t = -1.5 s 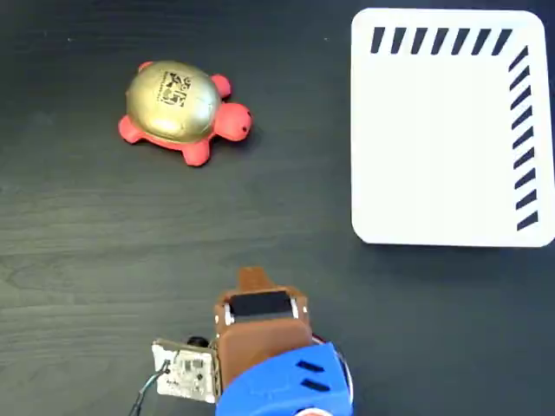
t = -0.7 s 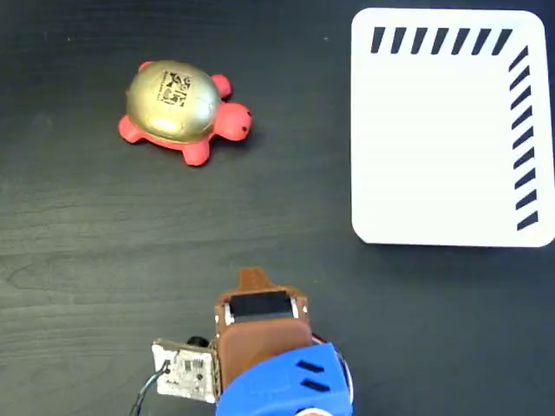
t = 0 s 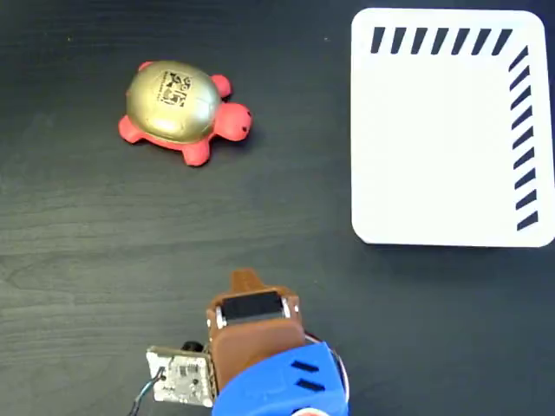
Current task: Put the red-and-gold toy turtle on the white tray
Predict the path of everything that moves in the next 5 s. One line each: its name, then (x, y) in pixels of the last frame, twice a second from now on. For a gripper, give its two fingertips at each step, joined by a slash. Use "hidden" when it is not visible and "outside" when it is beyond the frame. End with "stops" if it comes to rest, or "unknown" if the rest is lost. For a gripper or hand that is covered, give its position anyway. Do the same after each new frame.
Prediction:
red-and-gold toy turtle: (181, 110) (181, 110) (181, 110) (181, 110) (181, 110) (181, 110) (181, 110) (181, 112) (178, 119) (177, 122) (209, 109)
brown robot gripper: (244, 271)/(246, 283) (216, 171)/(223, 197) (187, 70)/(199, 111) (171, 33)/(187, 89) (163, 39)/(182, 109) (155, 44)/(177, 130) (154, 49)/(176, 140) (152, 57)/(173, 147) (153, 72)/(173, 152) (156, 86)/(173, 152) (191, 74)/(204, 138)

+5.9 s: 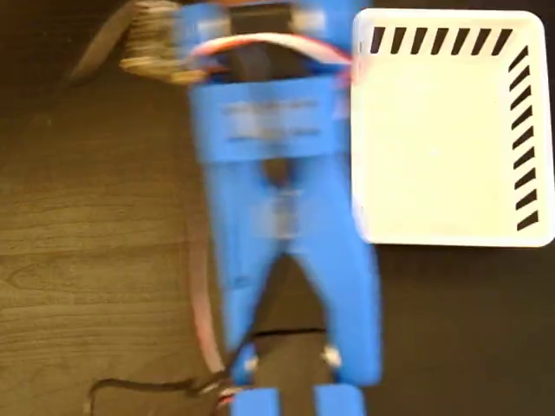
red-and-gold toy turtle: (284, 76) (409, 82) (464, 97) (458, 109) (452, 112) (446, 108) (440, 111) stops
brown robot gripper: (273, 42)/(276, 106) (406, 49)/(395, 112) (467, 64)/(450, 128) (463, 72)/(446, 139) (464, 66)/(445, 144) (468, 48)/(445, 145) (463, 28)/(439, 117) (363, 19)/(350, 86) (193, 56)/(200, 91) (226, 185)/(230, 206) (246, 263)/(249, 275)

